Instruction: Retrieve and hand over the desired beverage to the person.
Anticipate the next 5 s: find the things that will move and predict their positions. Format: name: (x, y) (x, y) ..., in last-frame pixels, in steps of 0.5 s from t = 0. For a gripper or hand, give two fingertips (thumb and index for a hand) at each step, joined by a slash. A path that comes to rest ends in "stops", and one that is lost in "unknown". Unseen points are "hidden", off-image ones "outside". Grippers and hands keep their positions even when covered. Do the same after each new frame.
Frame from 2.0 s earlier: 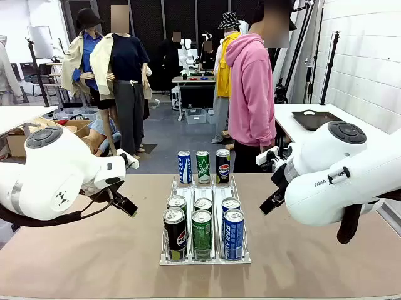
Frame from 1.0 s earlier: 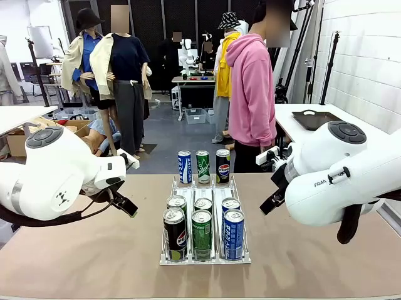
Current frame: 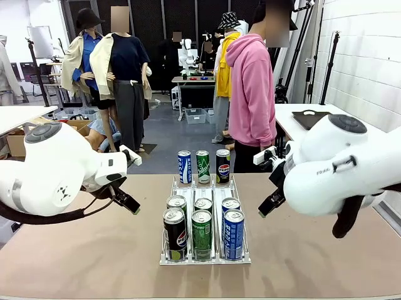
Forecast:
dark serving tray: (318, 121) (318, 121) (318, 121) (316, 116) (312, 108) (286, 109) (245, 116) (221, 124) (213, 131) (207, 135) (203, 138)
hand on the left: (273, 163)/(269, 169) (297, 143)/(295, 151) (322, 124)/(320, 132) (324, 111)/(324, 121) (313, 101)/(313, 114) (269, 99)/(266, 115) (217, 105)/(211, 120) (188, 114)/(181, 127) (179, 121)/(173, 133) (175, 126)/(168, 137) (172, 128)/(165, 140)
hand on the right: outside outside outside outside (309, 86)/(310, 97) (298, 88)/(301, 100) (271, 96)/(280, 109) (251, 108)/(261, 123) (243, 114)/(253, 129) (236, 119)/(248, 133) (234, 121)/(244, 135)
robot's left gripper: (134, 214)/(115, 202) (129, 199)/(112, 189) (102, 169)/(87, 165) (76, 153)/(68, 160) (42, 135)/(39, 152) (12, 149)/(11, 165) outside stops
robot's right gripper: (282, 199)/(263, 213) (294, 192)/(274, 202) (307, 158)/(289, 163) (331, 146)/(321, 142) (379, 147)/(381, 134) (394, 162)/outside stops

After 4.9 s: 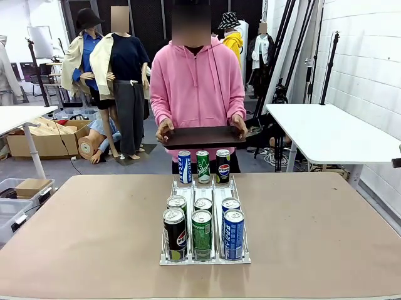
dark serving tray: (203, 137) (203, 138) (203, 139) (204, 143) (205, 148) (205, 149) (204, 151) stops
green soda can: (203, 167) (203, 167) (203, 167) (203, 167) (203, 167) (203, 167) (203, 165) (202, 151) (202, 138) (202, 126) (202, 120)
hand on the left: (172, 128)/(165, 139) (172, 129)/(165, 140) (172, 130)/(165, 141) (173, 130)/(162, 140) (182, 132)/(169, 139) (199, 145)/(192, 150) (174, 148)/(166, 155) (183, 140)/(177, 147) (191, 131)/(188, 140) (196, 122)/(195, 131) (196, 116)/(195, 125)
hand on the right: (234, 121)/(244, 135) (233, 122)/(244, 136) (234, 124)/(245, 137) (238, 132)/(246, 141) (241, 140)/(246, 147) (241, 142)/(245, 148) (240, 144)/(245, 150) (240, 146)/(244, 152) (239, 148)/(244, 153) stops

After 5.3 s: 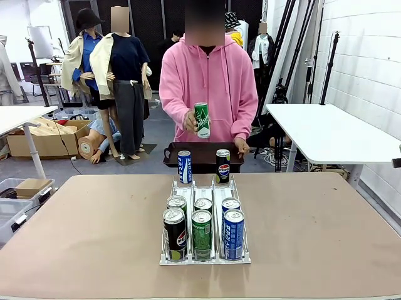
green soda can: (202, 120) (202, 121) (202, 123) (202, 129) (203, 150) (204, 167) stops
hand on the left: (196, 116)/(195, 125) (196, 116)/(195, 125) (196, 118)/(195, 127) (197, 124)/(195, 133) (205, 147)/(196, 154) (211, 164)/(197, 171) (195, 154)/(183, 162) (171, 144)/(162, 154) (168, 145)/(158, 156) (168, 144)/(158, 154) (170, 142)/(160, 152)
robot's left gripper: outside outside outside outside outside outside outside outside outside outside/(0, 170) (14, 141)/(17, 163)

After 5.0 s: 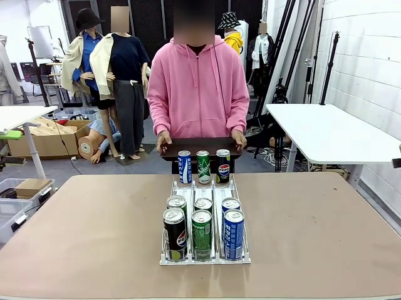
robot's left gripper: (14, 141)/(17, 163) (37, 138)/(40, 162) (67, 142)/(66, 166) (114, 163)/(104, 181) (153, 179)/(137, 192) (183, 185)/(162, 193) (204, 202)/(181, 204) (217, 211)/(193, 206) (218, 218)/(195, 208) stops

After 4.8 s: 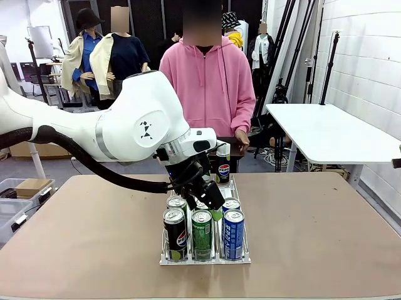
green soda can: (202, 235) (202, 235) (202, 235) (202, 235) (202, 235) (202, 235) (202, 235) (202, 235) (202, 235) (202, 235) (201, 211)
robot's left gripper: (218, 218)/(195, 208) (216, 218)/(194, 207) (215, 217)/(192, 204) (217, 222)/(193, 208) (214, 224)/(189, 210) (215, 228)/(190, 214) (215, 232)/(190, 219) (215, 235)/(191, 222) (210, 232)/(195, 224) stops

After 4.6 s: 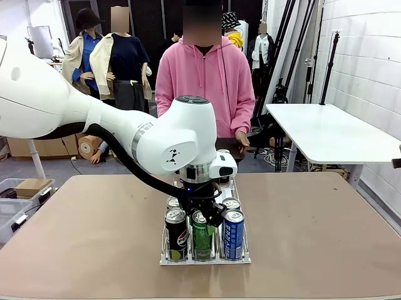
green soda can: (202, 235) (201, 205) (201, 176) (188, 155) (157, 147) (123, 143) (97, 148) (92, 154) stops
hand on the right: (242, 144)/(244, 151) (242, 144)/(244, 150) (242, 143)/(244, 150) (242, 143)/(244, 150) (242, 144)/(245, 150) (242, 144)/(245, 150) (243, 144)/(245, 150) (243, 144)/(246, 150) (243, 144)/(246, 150) (244, 143)/(246, 150) (244, 135)/(247, 144)
robot's left gripper: (210, 232)/(195, 224) (212, 227)/(197, 218) (215, 188)/(199, 180) (209, 153)/(193, 146) (198, 153)/(182, 146) (148, 138)/(131, 132) (107, 139)/(90, 135) (99, 148)/(82, 144) stops

